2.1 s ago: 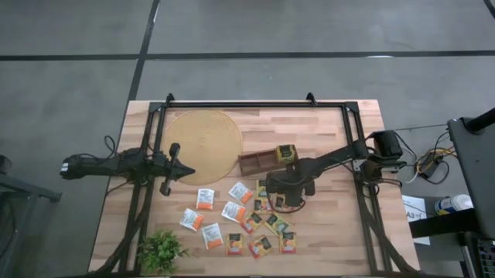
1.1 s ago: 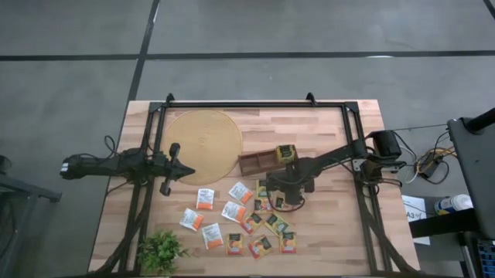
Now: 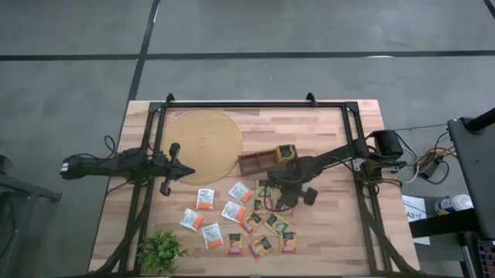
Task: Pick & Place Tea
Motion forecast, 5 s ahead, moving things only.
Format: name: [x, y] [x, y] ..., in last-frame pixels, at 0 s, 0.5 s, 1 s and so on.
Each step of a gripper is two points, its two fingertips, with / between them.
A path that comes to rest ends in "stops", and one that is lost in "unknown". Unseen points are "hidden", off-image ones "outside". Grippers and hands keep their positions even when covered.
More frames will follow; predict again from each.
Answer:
green tea packet: [284, 202] [284, 202] [284, 203] [284, 204] [284, 204] [284, 204] [282, 204] [281, 203] [279, 203] [272, 199] hidden
robot's right gripper: [286, 197]/[286, 197] [282, 192]/[282, 192] [282, 192]/[282, 192] [285, 193]/[285, 193] [286, 194]/[286, 193] [290, 198]/[285, 191] [288, 196]/[281, 189] [286, 195]/[278, 189] [287, 197]/[281, 192] [283, 194]/[282, 193] [273, 174]/[273, 174]

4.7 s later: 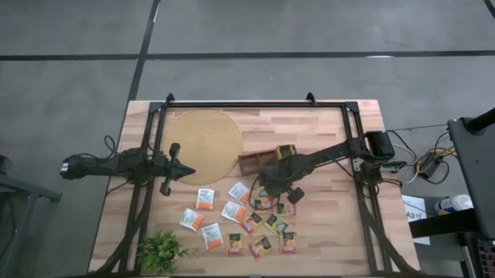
green tea packet: [268, 197] hidden [284, 156] stops
robot's right gripper: [276, 186]/[276, 186] [275, 162]/[275, 162] [285, 146]/[285, 146] [290, 144]/[290, 144] [288, 143]/[288, 143] [290, 145]/[290, 145] [287, 147]/[287, 147] [287, 146]/[287, 146] [284, 146]/[284, 146] [285, 145]/[285, 145] [285, 146]/[288, 144]

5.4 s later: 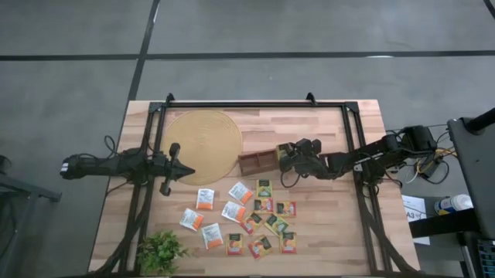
robot's right gripper: [284, 146]/[289, 144] [282, 146]/[287, 142] [280, 156]/[280, 155] [283, 162]/[283, 162] [285, 164]/[285, 164] [286, 161]/[286, 161] [285, 158]/[285, 158] [285, 157]/[285, 157] [285, 152]/[285, 152] [284, 154]/[284, 154] [285, 157]/[285, 157]

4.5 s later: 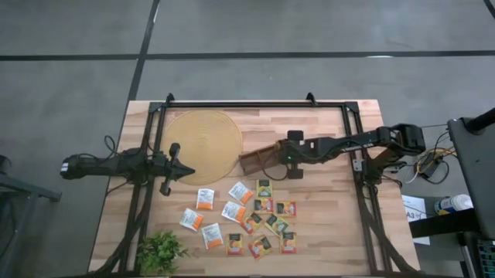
robot's right gripper: [284, 154]/[284, 154] [285, 157]/[285, 157] [288, 189]/[288, 189] [283, 206]/[283, 206] [282, 212]/[275, 207] [284, 208]/[275, 203] [277, 216]/[268, 211] [274, 222]/[266, 216] [274, 224]/[267, 219] [274, 222]/[268, 218] [271, 219]/[271, 219]

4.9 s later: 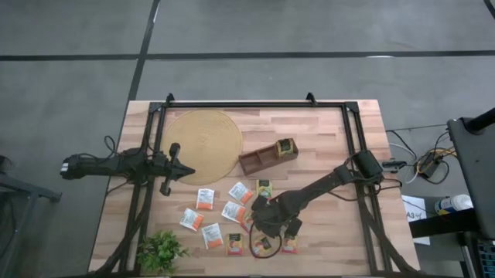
robot's right gripper: [271, 220]/[271, 219] [267, 202]/[267, 202] [281, 150]/[281, 150] [284, 134]/[284, 134] [287, 137]/[287, 137] [284, 139]/[284, 139] stops

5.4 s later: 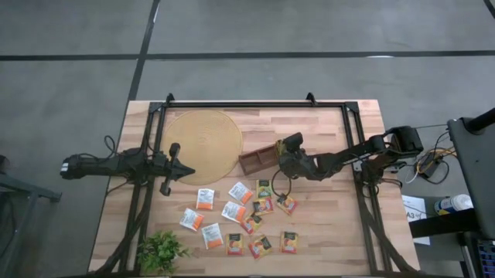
robot's right gripper: [285, 143]/[284, 140] [285, 140]/[284, 138] [285, 141]/[284, 139] [285, 141]/[285, 136] [285, 141]/[284, 137] [285, 141]/[284, 136] [286, 139]/[286, 135] [286, 137]/[287, 133] [277, 152]/[280, 146] [273, 186]/[271, 179] [267, 191]/[264, 185]

